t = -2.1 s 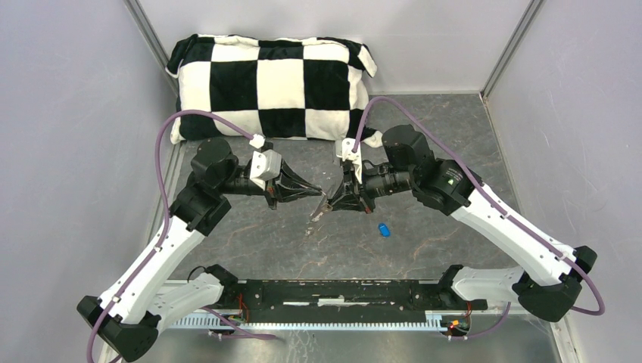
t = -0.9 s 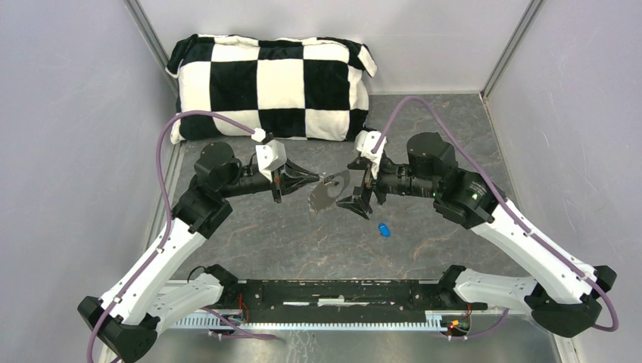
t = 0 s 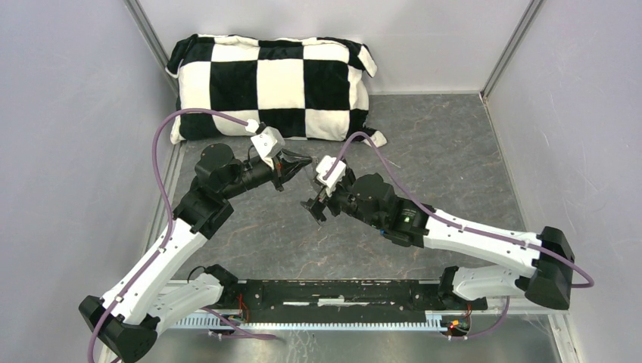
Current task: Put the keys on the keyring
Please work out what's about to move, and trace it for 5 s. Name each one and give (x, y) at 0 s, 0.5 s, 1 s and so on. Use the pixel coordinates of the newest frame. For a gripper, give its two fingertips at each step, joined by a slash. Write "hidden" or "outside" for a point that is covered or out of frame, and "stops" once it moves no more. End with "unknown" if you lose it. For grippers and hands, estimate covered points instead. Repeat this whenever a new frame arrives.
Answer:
large flat metal keyring: (313, 185) (315, 178) (319, 182) (326, 188) (321, 187) (320, 187) (320, 186) (321, 191) (323, 198) (320, 202) (313, 201)
small key with black head: hidden hidden hidden hidden hidden hidden hidden hidden hidden (338, 180) (337, 196)
robot's left gripper: (312, 158)/(312, 158) (311, 158)/(311, 158) (296, 142)/(315, 169) (292, 183)/(297, 218) (302, 211)/(298, 222) (303, 214)/(302, 217) (301, 221)/(300, 222) (309, 211)/(307, 215) (313, 207)/(312, 209) (310, 211)/(310, 211) (304, 207)/(304, 207)
robot's right gripper: (303, 200)/(322, 173) (312, 180)/(315, 177) (312, 191)/(312, 191) (325, 192)/(325, 192) (320, 191)/(320, 191) (319, 191)/(319, 191) (320, 188)/(320, 188) (321, 194)/(321, 194) (323, 201)/(323, 201) (322, 205)/(324, 205) (337, 227)/(342, 214)

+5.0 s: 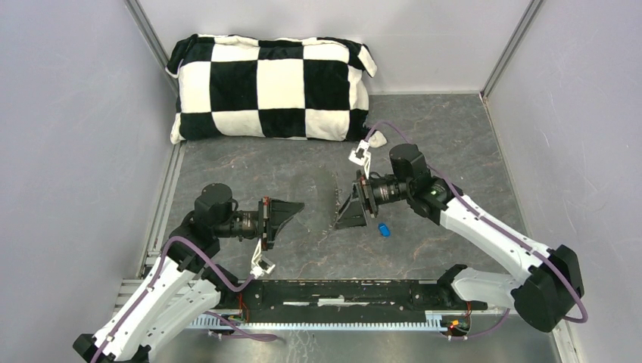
large flat metal keyring: (313, 201) (311, 203) (312, 207) (312, 208) (315, 213) (323, 211) (318, 187) (311, 189) (307, 190) stops
small key with black head: (337, 196) hidden hidden hidden (325, 216) (325, 212) (321, 196) (311, 195) (308, 200) stops
robot's left gripper: (305, 206)/(305, 206) (302, 205)/(302, 205) (303, 210)/(303, 210) (304, 211)/(304, 211) (303, 211)/(303, 211) (299, 174)/(302, 205) (291, 170)/(299, 196) (295, 168)/(304, 189) (299, 172)/(305, 189) (300, 173)/(303, 182) (297, 173)/(299, 178)
robot's right gripper: (334, 225)/(339, 213) (360, 217)/(367, 184) (332, 237)/(327, 197) (321, 227)/(319, 206) (322, 216)/(322, 214) (325, 209)/(325, 209) (321, 188)/(321, 188) (308, 186)/(308, 186) stops

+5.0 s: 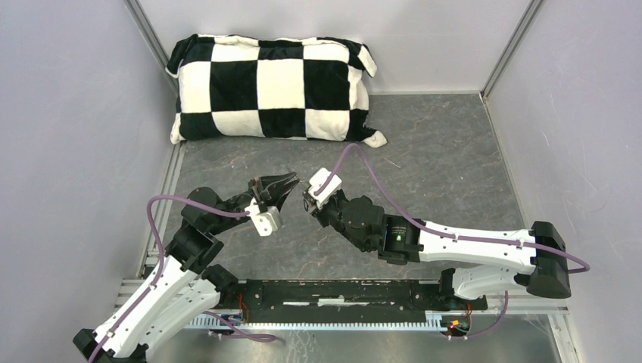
large flat metal keyring: (305, 193) (306, 195) (305, 194) (304, 205) (323, 204) (320, 222) (316, 267) (315, 231) (313, 224) stops
small key with black head: (306, 204) (309, 207) (311, 204) hidden (331, 210) (329, 219) (309, 291) (297, 251) (295, 241) stops
robot's left gripper: (298, 174)/(300, 179) (302, 184)/(302, 184) (303, 184)/(303, 184) (309, 182)/(309, 182) (318, 202)/(318, 202) (317, 217)/(317, 217) (316, 222)/(316, 222) (315, 218)/(314, 223) (308, 198)/(310, 218) (297, 197)/(299, 216) (297, 195)/(300, 219)
robot's right gripper: (306, 190)/(306, 190) (307, 194)/(307, 194) (308, 196)/(308, 196) (299, 207)/(311, 191) (330, 222)/(338, 195) (329, 236)/(332, 211) (321, 224)/(322, 212) (330, 227)/(336, 207) (348, 221)/(362, 210) (338, 222)/(349, 210) (337, 220)/(342, 210)

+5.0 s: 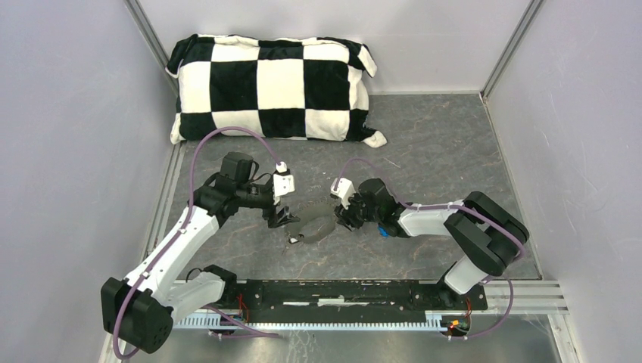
large flat metal keyring: (312, 224) (311, 224) (311, 222) (313, 226) (310, 235) (311, 246) (314, 237) (304, 231) (306, 230) (306, 220) (302, 217)
small key with black head: (295, 240) (295, 240) (297, 239) (306, 243) (316, 253) (319, 292) (323, 259) (314, 256) (317, 258) (311, 243) (305, 240)
robot's left gripper: (297, 195)/(300, 219) (297, 194)/(300, 219) (296, 191)/(299, 219) (297, 204)/(298, 224) (299, 216)/(297, 235) (298, 210)/(296, 235) (292, 197)/(293, 229) (289, 194)/(291, 227) (289, 186)/(293, 214) (291, 197)/(293, 217) (294, 204)/(295, 211)
robot's right gripper: (337, 220)/(342, 210) (333, 215)/(335, 210) (328, 211)/(328, 211) (311, 224)/(311, 224) (310, 224)/(310, 224) (303, 221)/(303, 221) (308, 224)/(308, 224) (302, 218)/(302, 218) (303, 212)/(303, 212) (305, 208)/(305, 208) (300, 200)/(300, 200)

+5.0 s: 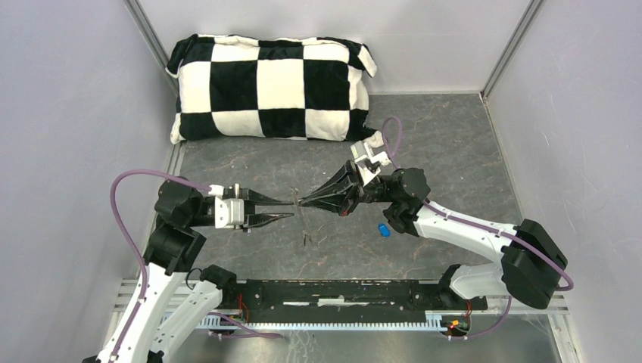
small key with black head: (305, 240) (308, 241) (302, 237) (323, 243) (322, 239) (309, 246) (312, 236) (314, 235) (314, 240) (315, 245) (323, 246)
robot's left gripper: (294, 204)/(294, 211) (299, 201)/(299, 211) (297, 190)/(298, 218) (297, 182)/(300, 208) (304, 189)/(305, 205) (296, 186)/(299, 219) (290, 183)/(299, 216) (291, 197)/(295, 223) (297, 203)/(298, 224) (299, 197)/(300, 211) (300, 200)/(300, 206)
robot's right gripper: (300, 200)/(300, 200) (297, 195)/(297, 195) (301, 189)/(301, 189) (311, 195)/(311, 195) (306, 197)/(306, 197) (301, 196)/(301, 196) (295, 187)/(295, 187) (304, 202)/(304, 202) (298, 201)/(298, 201) stops

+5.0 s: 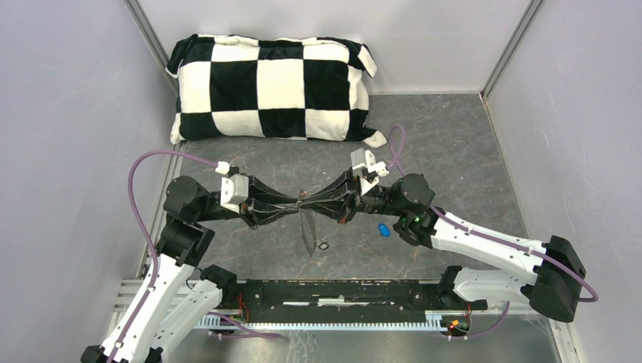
small key with black head: (323, 246) (316, 252) (308, 259) (308, 248) (306, 257) (308, 256) (311, 259) (316, 264) (296, 248) (295, 254) (308, 261)
robot's left gripper: (300, 200)/(300, 207) (300, 206)/(300, 209) (300, 214)/(300, 214) (300, 215)/(300, 215) (300, 216)/(300, 216) (299, 217)/(299, 217) (299, 217)/(299, 217) (298, 208)/(298, 225) (302, 205)/(302, 220) (301, 209)/(301, 213) (302, 210)/(302, 212)
robot's right gripper: (298, 203)/(298, 203) (297, 208)/(297, 208) (296, 212)/(296, 212) (304, 211)/(302, 195) (299, 222)/(296, 207) (297, 219)/(295, 208) (295, 214)/(295, 214) (302, 219)/(302, 219) (295, 210)/(295, 210) stops

